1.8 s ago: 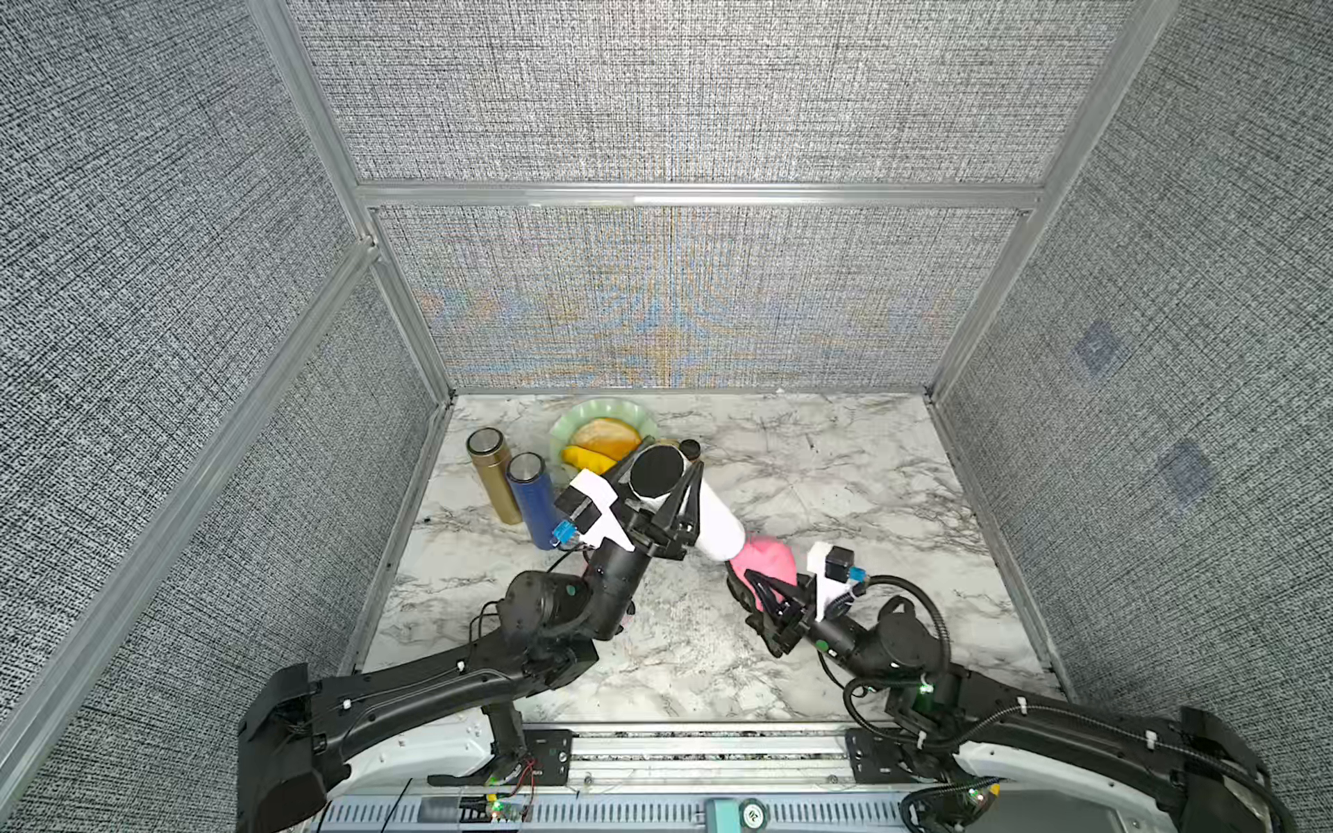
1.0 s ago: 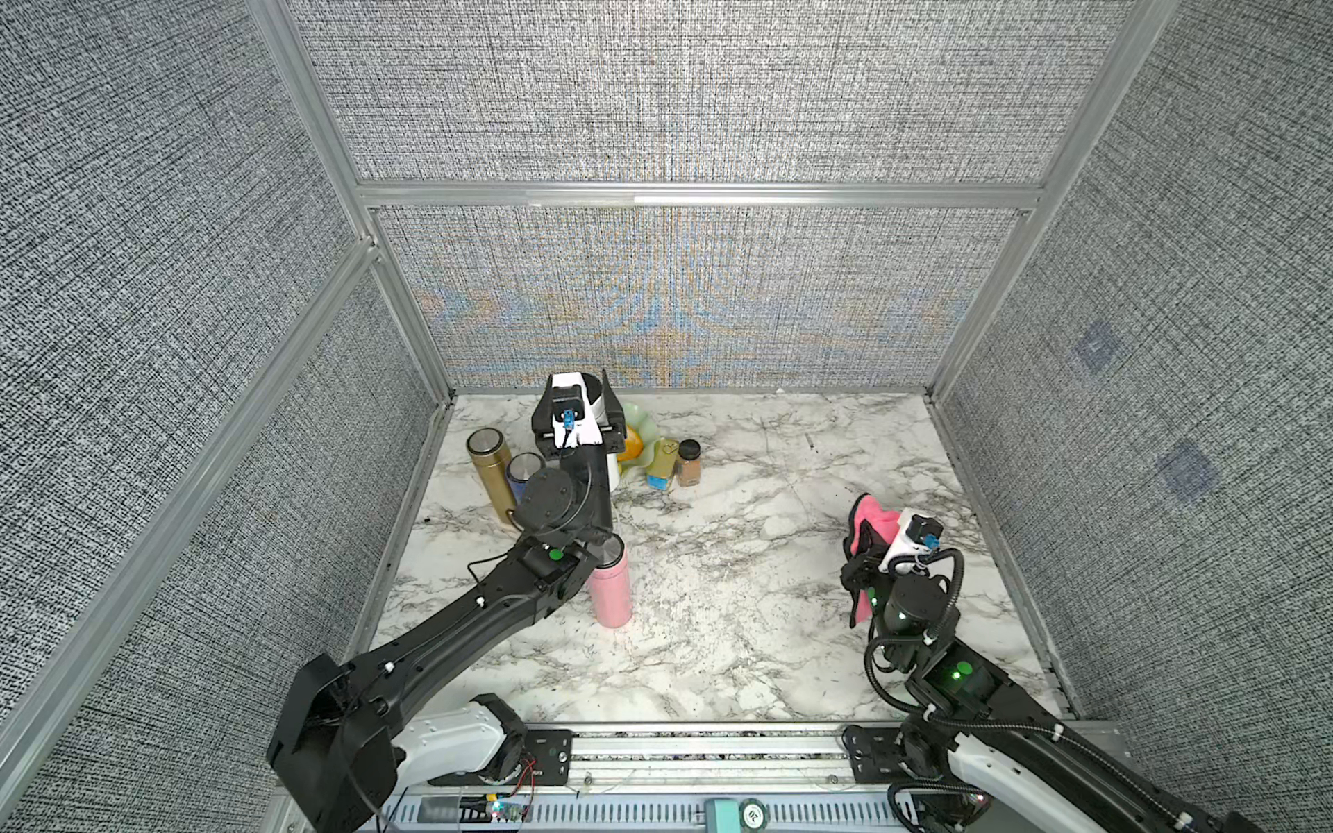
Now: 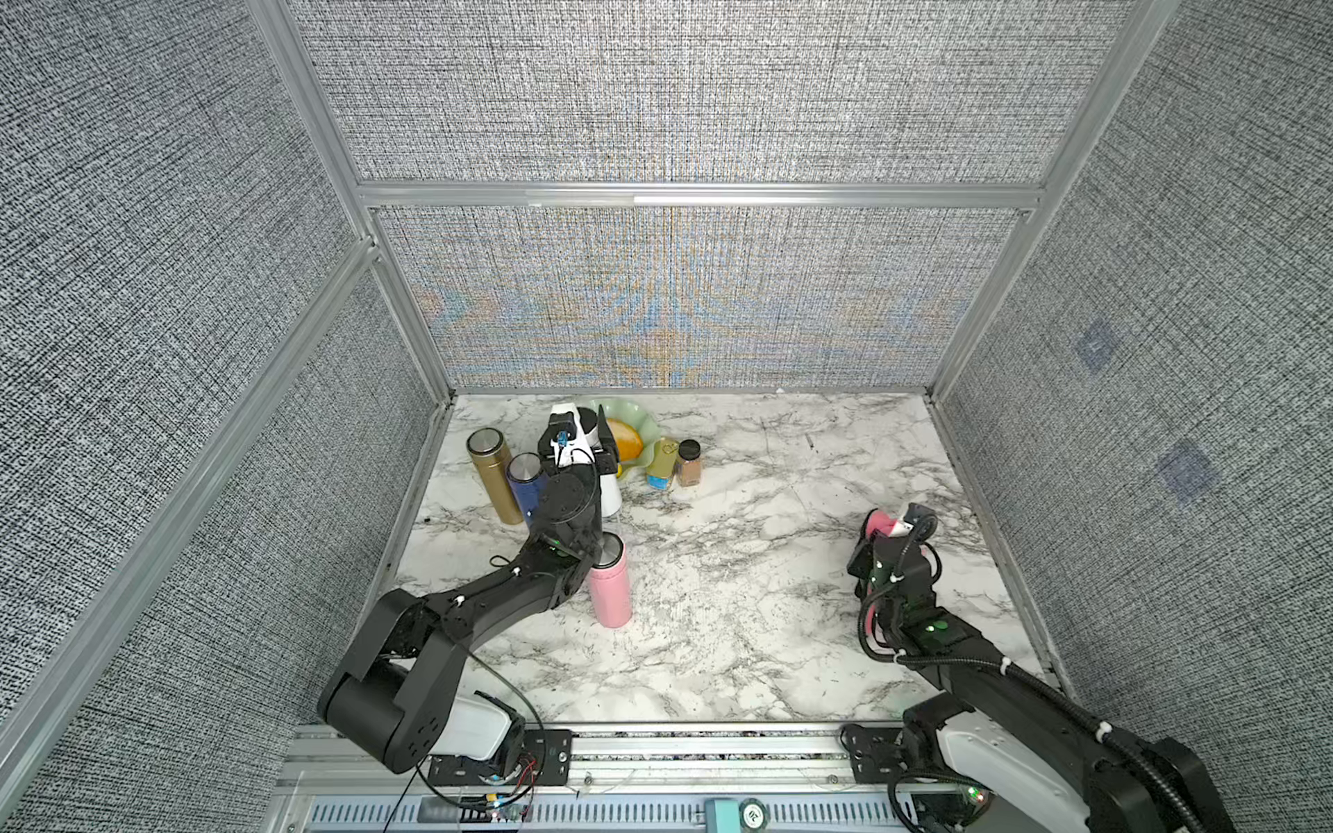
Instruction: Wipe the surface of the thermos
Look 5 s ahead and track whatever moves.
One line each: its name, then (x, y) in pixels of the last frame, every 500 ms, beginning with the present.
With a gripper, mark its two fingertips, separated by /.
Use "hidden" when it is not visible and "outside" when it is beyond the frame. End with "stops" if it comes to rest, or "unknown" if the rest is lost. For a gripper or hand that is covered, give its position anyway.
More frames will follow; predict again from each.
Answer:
blue thermos: (535, 500) (535, 500) (535, 500) (535, 500) (535, 500) (527, 502) (484, 514) (460, 544) (463, 543) (475, 541) (485, 537)
robot's left gripper: (562, 416)/(602, 412) (560, 409)/(599, 405) (562, 410)/(601, 411) (581, 422)/(617, 428) (577, 426)/(613, 430) (569, 439)/(608, 441) (552, 432)/(607, 433) (527, 403)/(586, 394) (461, 512)/(505, 465) (427, 557)/(456, 512) (426, 560)/(444, 514)

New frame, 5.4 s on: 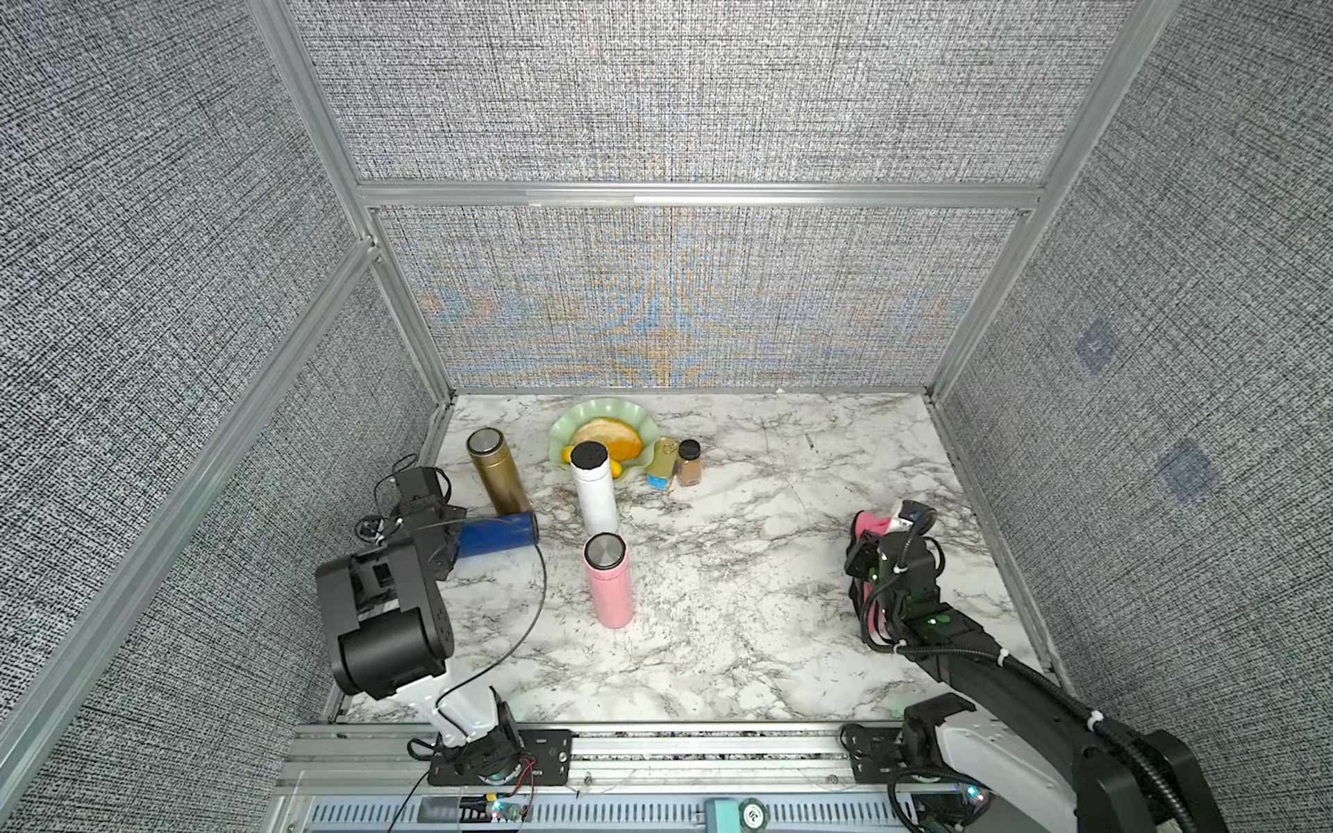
blue thermos: (485, 537) (484, 545) (494, 545) (511, 538) (530, 528) (537, 503) (539, 496) (538, 504) stops
pink cloth: (875, 569) (875, 569) (875, 569) (855, 560) (827, 550) (848, 560) stops
robot's left gripper: (432, 569)/(446, 525) (432, 555)/(441, 524) (425, 542)/(439, 508) (436, 527)/(463, 496) (489, 487)/(527, 477) (519, 462)/(557, 462) (515, 455)/(551, 452) (508, 479)/(549, 473) (492, 488)/(548, 480) (467, 439)/(529, 438) (561, 497)/(600, 518)
robot's right gripper: (865, 533)/(869, 534) (865, 532)/(869, 534) (866, 532)/(870, 534) (865, 533)/(869, 535) (820, 525)/(824, 525) (848, 535)/(852, 535) stops

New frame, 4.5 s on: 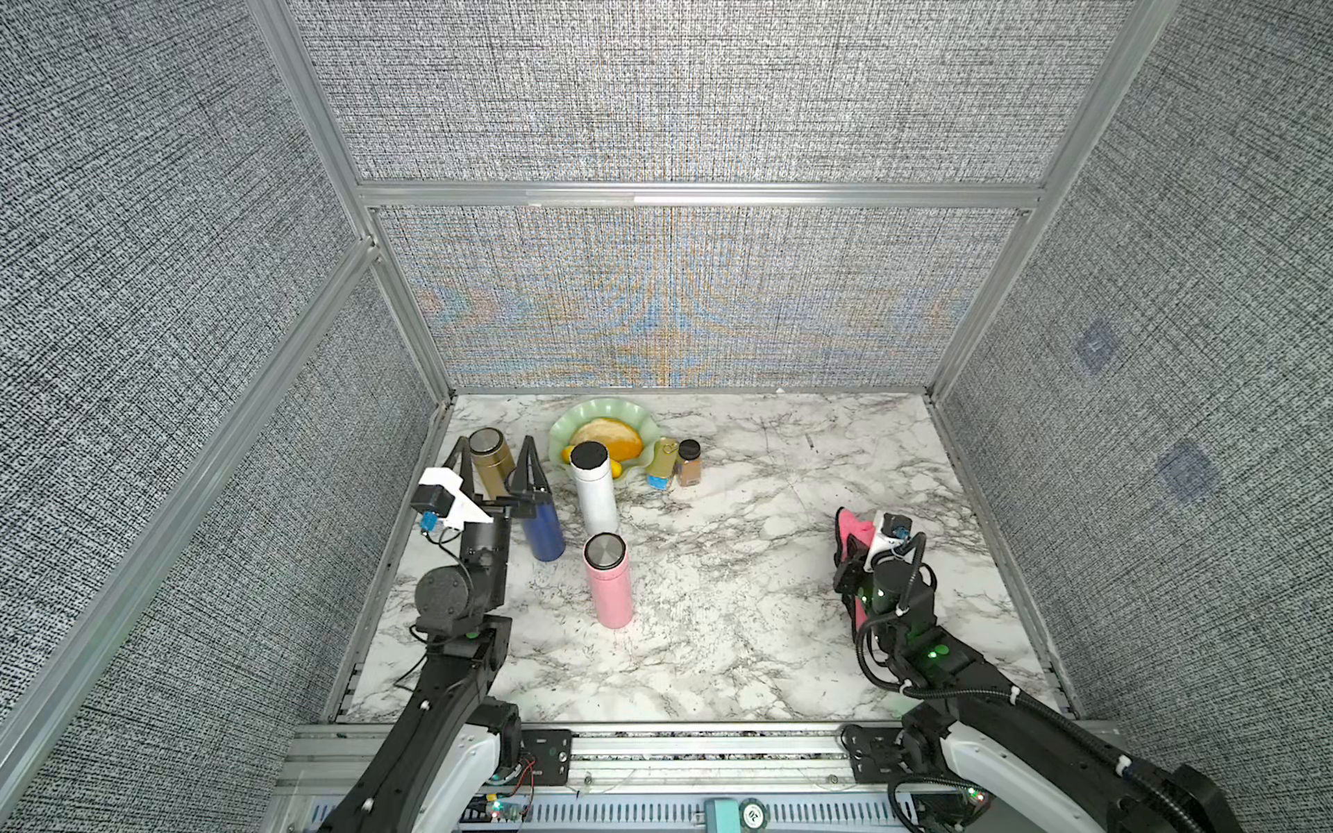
pink thermos: (608, 581) (608, 581) (608, 581) (608, 581) (610, 577) (642, 514) (658, 508) (660, 515) (672, 508) (687, 505) (698, 512)
pink cloth: (854, 560) (853, 559) (852, 558) (852, 558) (852, 558) (773, 521) (719, 552) (703, 533) (709, 525) (720, 530) (727, 535)
robot's left gripper: (467, 439)/(529, 438) (561, 497)/(600, 518) (591, 527)/(628, 560) (606, 528)/(644, 562) (608, 524)/(638, 547) (636, 458)/(664, 482) (656, 452)/(679, 475) (659, 458)/(682, 483) (671, 452)/(696, 479) (693, 450)/(717, 479) (703, 454)/(728, 486)
robot's right gripper: (850, 536)/(855, 537) (849, 535)/(854, 536) (847, 534)/(852, 535) (847, 534)/(852, 534) (848, 533)/(853, 534) (762, 500)/(766, 499) (707, 527)/(710, 525) (680, 551)/(683, 548) (685, 526)/(689, 523) stops

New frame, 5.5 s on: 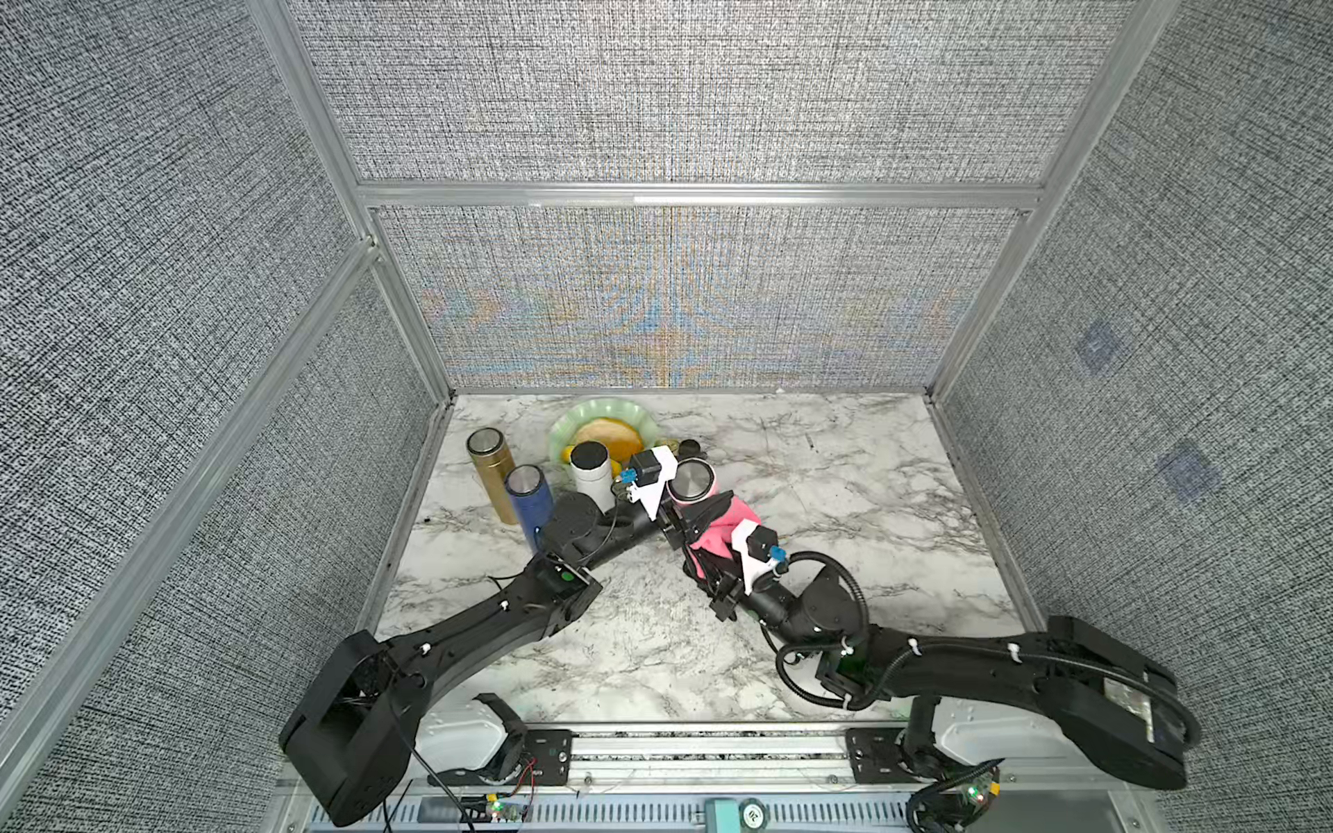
pink thermos: (702, 516) (702, 521) (705, 524) (706, 530) (702, 533) (699, 533) (698, 535) (696, 544) (698, 551) (704, 556) (707, 563)
robot's left gripper: (708, 458)/(732, 493) (706, 464)/(728, 504) (711, 469)/(733, 509) (725, 484)/(740, 527) (722, 490)/(737, 536) (717, 492)/(732, 537) (717, 495)/(732, 541) (717, 512)/(728, 561) (721, 518)/(731, 567) (724, 532)/(730, 582) (736, 537)/(736, 586)
robot's right gripper: (692, 538)/(695, 534) (704, 547)/(707, 544) (728, 537)/(732, 535) (726, 517)/(729, 515) (729, 508)/(732, 506) (723, 524)/(726, 522) (721, 538)/(724, 535) (719, 543)/(721, 540) (714, 526)/(717, 523) (723, 511)/(726, 509) (728, 505)/(730, 502)

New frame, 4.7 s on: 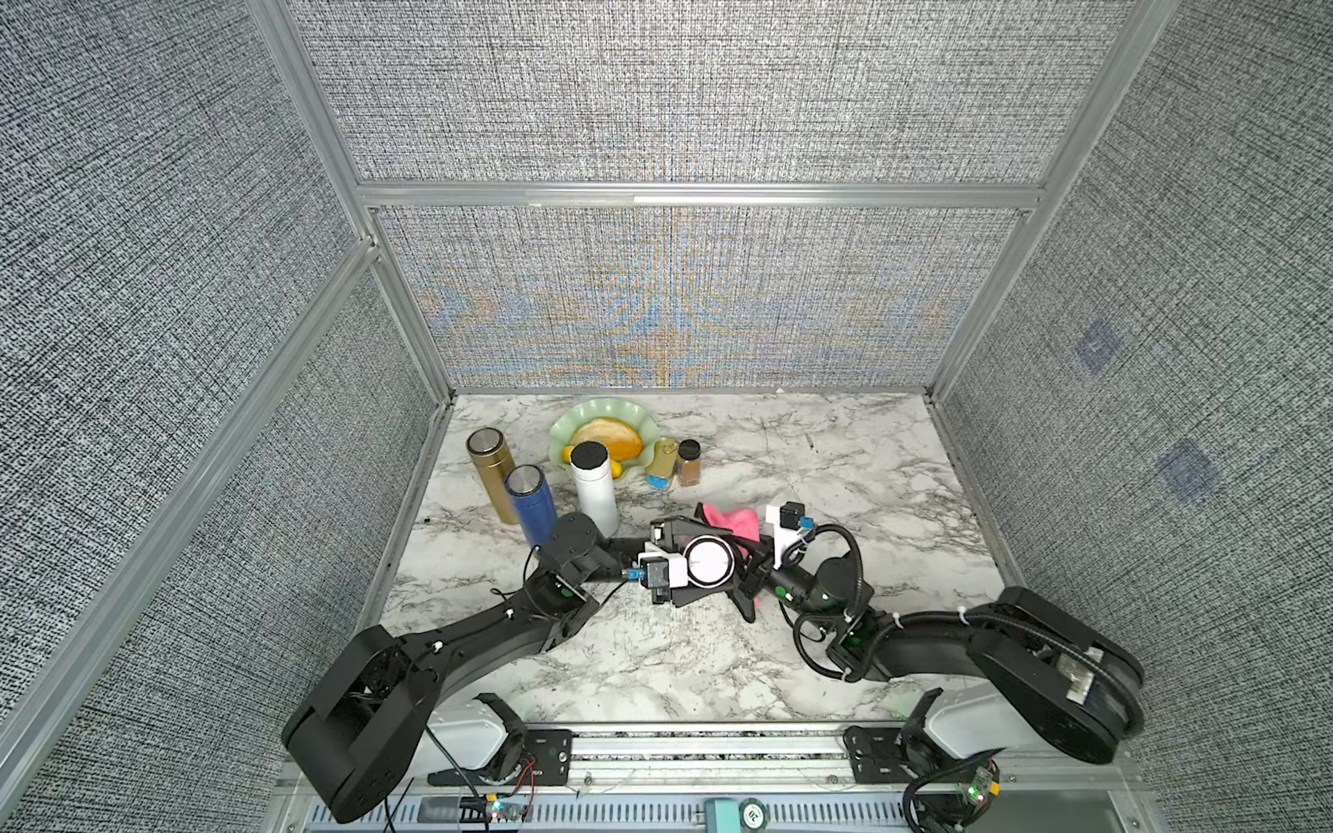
pink thermos: (706, 558) (708, 566) (708, 581) (704, 589) (704, 567) (700, 542) (689, 513) (679, 483) (673, 488) (668, 493) (660, 495)
pink cloth: (733, 544) (725, 521) (727, 512) (719, 525) (739, 522) (744, 522) (723, 527) (702, 531) (699, 527) stops
robot's left gripper: (732, 533)/(734, 583) (738, 549)/(735, 597) (744, 572)/(735, 618) (742, 586)/(731, 632) (735, 591)/(728, 638) (708, 493)/(731, 535) (679, 456)/(708, 487) (671, 431)/(704, 436) (666, 441)/(699, 438) (651, 443)/(688, 440) (631, 454)/(668, 443)
robot's right gripper: (718, 532)/(721, 531) (711, 520)/(713, 518) (713, 513)/(715, 510) (706, 523)/(708, 520) (712, 542)/(714, 540) (725, 550)/(727, 548) (702, 526)/(705, 523) (674, 528)/(677, 525) (688, 540)/(692, 537) (678, 542)/(682, 539) (662, 534)/(666, 531)

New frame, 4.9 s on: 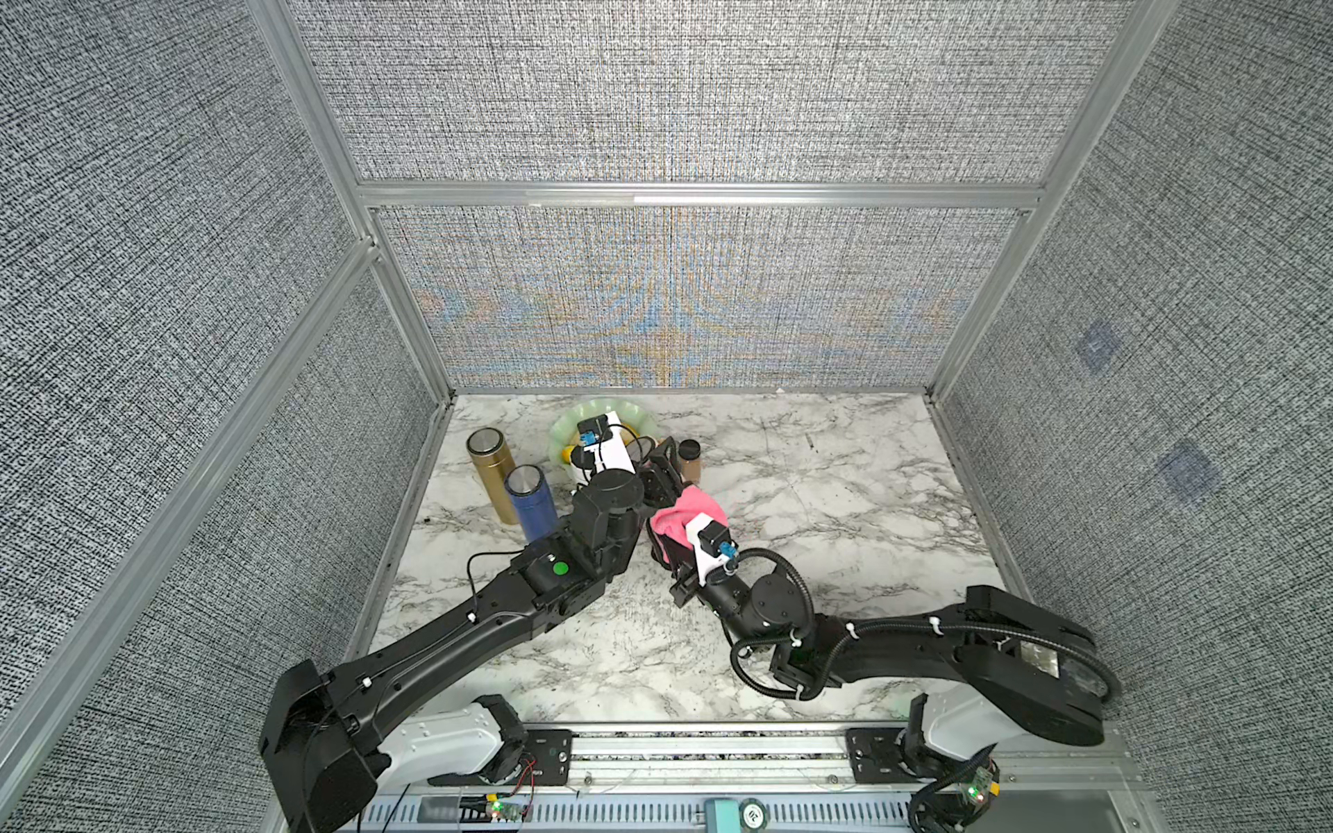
pink thermos: (662, 496) (645, 494) (636, 492) (635, 490) (647, 489) (651, 487) (658, 494) (675, 509) (686, 519) (677, 528) (669, 532)
pink cloth: (689, 527) (680, 525) (675, 521) (671, 515) (680, 522) (685, 514) (706, 501) (728, 517) (726, 549) (752, 536) (730, 545)
robot's left gripper: (635, 450)/(672, 441) (612, 456)/(646, 440) (600, 453)/(634, 436) (599, 452)/(634, 436) (608, 448)/(643, 433) (614, 443)/(651, 430) (623, 449)/(662, 443) (655, 461)/(693, 477) (673, 465)/(709, 496) (681, 490)/(712, 526) (690, 499)/(719, 535)
robot's right gripper: (660, 524)/(664, 521) (645, 523)/(650, 520) (641, 521)/(645, 518) (632, 515)/(637, 512) (645, 515)/(649, 512) (671, 524)/(676, 522) (688, 523)/(693, 521) (703, 517)/(708, 516) (707, 512)/(711, 510) (737, 525)/(741, 523) (716, 558)/(719, 554)

